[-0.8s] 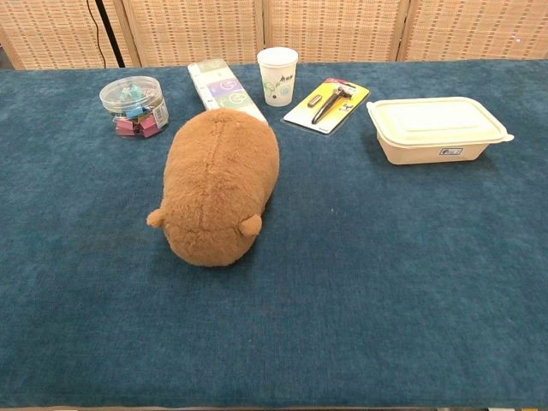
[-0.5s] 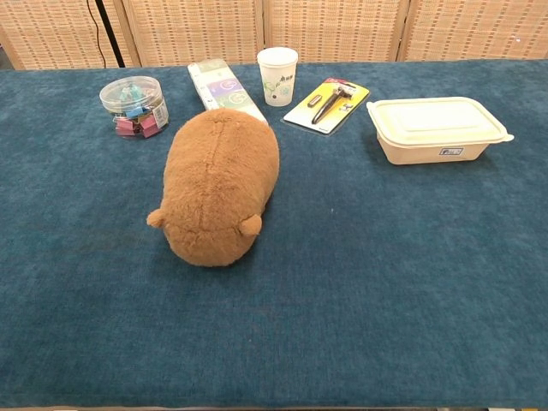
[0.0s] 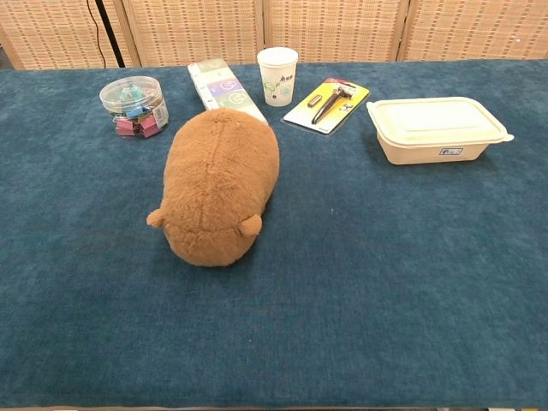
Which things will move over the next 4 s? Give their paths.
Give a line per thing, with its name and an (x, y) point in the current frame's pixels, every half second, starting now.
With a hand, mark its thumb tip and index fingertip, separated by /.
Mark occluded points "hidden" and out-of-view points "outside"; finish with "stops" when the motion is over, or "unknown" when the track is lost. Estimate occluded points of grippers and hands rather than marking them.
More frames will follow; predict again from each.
brown plush capybara: (219, 184) (219, 184) (219, 184) (219, 184) (227, 190) (232, 196) (225, 189) (219, 184) (219, 184)
five-fingered robot hand: outside outside (158, 69)/(159, 44) (259, 109)/(243, 73) (296, 135)/(276, 110) (305, 147)/(284, 119) (265, 87)/(241, 53) (233, 39)/(205, 0) outside

